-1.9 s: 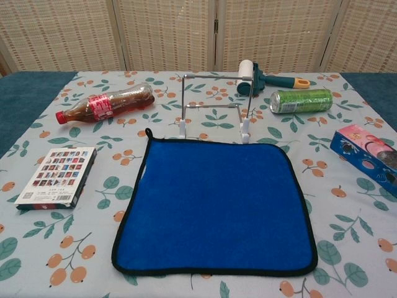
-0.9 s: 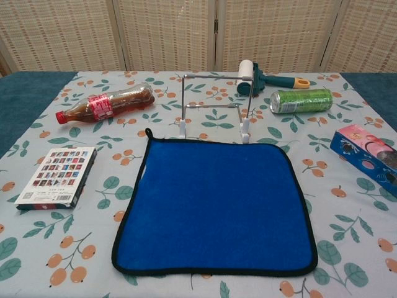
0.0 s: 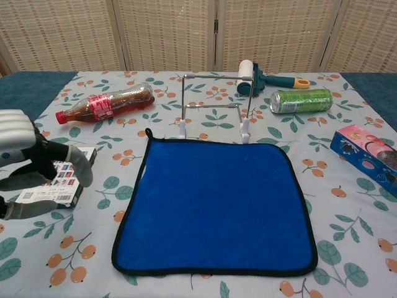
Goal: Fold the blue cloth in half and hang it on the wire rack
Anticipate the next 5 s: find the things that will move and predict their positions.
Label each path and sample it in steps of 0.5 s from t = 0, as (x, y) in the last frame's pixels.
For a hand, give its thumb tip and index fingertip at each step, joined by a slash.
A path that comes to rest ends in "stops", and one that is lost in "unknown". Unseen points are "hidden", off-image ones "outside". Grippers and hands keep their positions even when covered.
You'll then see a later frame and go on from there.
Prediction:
left robot hand: (56, 205)/(87, 186) (99, 250)/(131, 235) (110, 268)/(140, 253) (119, 268)/(145, 254) (115, 261)/(139, 243) (120, 265)/(138, 252) (124, 266)/(135, 258) (131, 258)/(135, 255) (136, 251)/(140, 248) (139, 250)/(142, 245) (137, 250)/(140, 244)
right robot hand: outside (396, 233)/(380, 207) (396, 235)/(387, 207) (396, 231)/(389, 202) (396, 230)/(390, 201) (396, 229)/(391, 199) (396, 228)/(392, 198) (396, 225)/(389, 196) (361, 253)/(339, 229) (327, 265)/(310, 240) (324, 278)/(308, 253)

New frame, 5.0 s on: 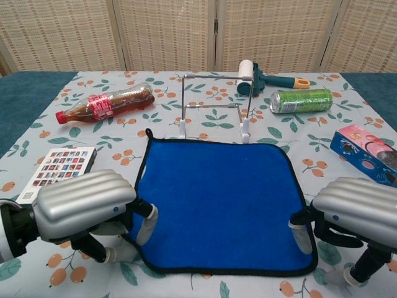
blue and grey cloth: (218, 207) (218, 207) (216, 207) (216, 206) (215, 203) (215, 199) (214, 189) (217, 181) (218, 173) (216, 168) (214, 164)
left robot hand: (137, 250)/(140, 244) (136, 250)/(138, 243) (136, 249)/(137, 243) (135, 248)/(136, 241) (129, 240)/(131, 235) (129, 230)/(131, 225) (136, 199)/(138, 195) (147, 169)/(148, 163) (150, 151)/(151, 146) (149, 143)/(150, 138) (147, 140)/(148, 135)
right robot hand: (324, 278)/(308, 253) (314, 276)/(298, 253) (299, 261)/(290, 246) (296, 260)/(296, 251) (292, 252)/(303, 247) (290, 236)/(302, 233) (290, 205)/(302, 202) (291, 173)/(303, 170) (285, 155)/(295, 153) (281, 151)/(289, 148) (277, 148)/(286, 146)

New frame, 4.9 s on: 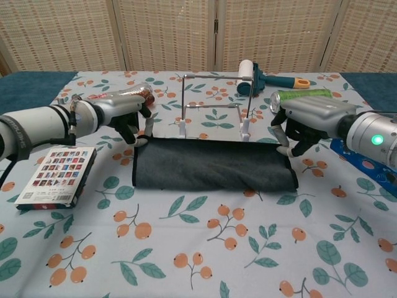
left robot hand: (147, 140)/(148, 136) (146, 137)/(148, 131) (141, 145)/(151, 118) (146, 137)/(152, 96) (137, 128)/(142, 74) (71, 113)/(80, 49) outside outside outside outside outside
right robot hand: (277, 148)/(286, 146) (277, 147)/(285, 145) (281, 155)/(269, 131) (302, 148)/(289, 121) (327, 141)/(311, 112) (360, 137)/(343, 112) (372, 148)/(349, 122) (353, 160)/(327, 134) (318, 166)/(293, 145) (293, 172)/(271, 152) (284, 169)/(263, 153)

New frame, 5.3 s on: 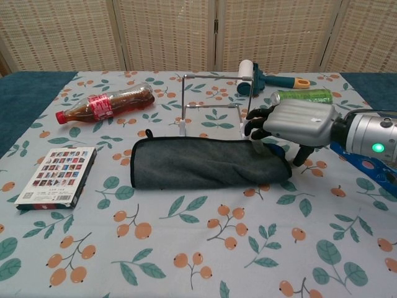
blue and grey cloth: (210, 163) (209, 161) (212, 149) (232, 100) (234, 71) (212, 73) (212, 71) (212, 75) (208, 101) stops
right robot hand: (280, 167)/(260, 153) (274, 158)/(257, 147) (274, 123)/(261, 112) outside outside (220, 7)/(221, 0) (227, 9)/(227, 0) (227, 19)/(224, 4) (235, 38)/(221, 0) (290, 33)/(274, 0) outside

